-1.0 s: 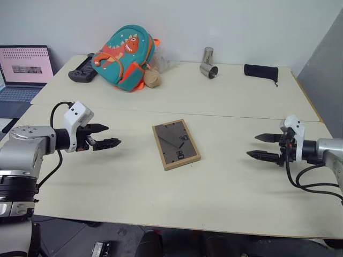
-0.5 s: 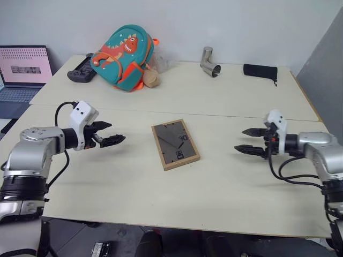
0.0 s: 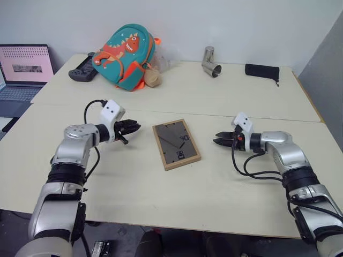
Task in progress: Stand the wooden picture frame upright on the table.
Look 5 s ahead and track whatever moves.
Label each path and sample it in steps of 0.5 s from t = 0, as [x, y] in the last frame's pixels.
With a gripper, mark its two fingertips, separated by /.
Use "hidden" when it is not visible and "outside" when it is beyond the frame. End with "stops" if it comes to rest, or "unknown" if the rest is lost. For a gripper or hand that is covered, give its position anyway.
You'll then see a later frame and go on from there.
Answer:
wooden picture frame: [176, 144] [177, 145] [172, 147] [176, 149] [183, 157] [183, 162] [183, 162] [182, 160] [180, 158] [181, 157] [183, 150]
steel cup: [212, 69] [210, 71] [199, 72] [190, 74] [176, 74] [166, 74] stops
left gripper: [141, 126]/[138, 122] [155, 128]/[152, 127] [150, 133]/[147, 131] [158, 148]/[155, 146] [160, 155]/[158, 153] [150, 154]/[147, 153] [151, 156]/[146, 158] [161, 163]/[155, 166] [174, 169]/[167, 171] [175, 169]/[168, 171] [175, 162]/[169, 165]
right gripper: [213, 140]/[215, 135] [196, 147]/[198, 145] [198, 152]/[200, 150] [195, 151]/[197, 149] [204, 158]/[206, 157] [215, 158]/[217, 157] [221, 153]/[223, 152] [213, 160]/[215, 158] [198, 167]/[200, 165] [198, 168]/[200, 166] [202, 163]/[204, 160]

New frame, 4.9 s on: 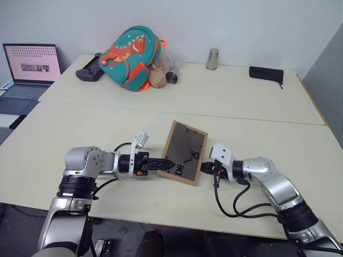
wooden picture frame: [183, 153] [181, 139] [182, 132] [180, 131] [181, 133] [180, 136] [186, 145] [189, 145] [190, 134] [189, 104] [193, 116]
left gripper: [175, 164]/[169, 167] [174, 154]/[168, 157] [175, 148]/[170, 151] [174, 147]/[169, 150] [174, 149]/[169, 152] [172, 151]/[167, 154] [178, 159]/[172, 161] [181, 158]/[175, 161] [156, 125]/[148, 131] [160, 130]/[141, 119] [157, 134]/[138, 123]
right gripper: [198, 168]/[200, 166] [214, 146]/[218, 137] [176, 138]/[187, 124] [176, 139]/[188, 124] [204, 147]/[213, 132] [220, 123]/[216, 139] [202, 121]/[204, 143] [197, 126]/[203, 139] [204, 120]/[206, 134] [188, 124]/[197, 118] [190, 135]/[197, 131]

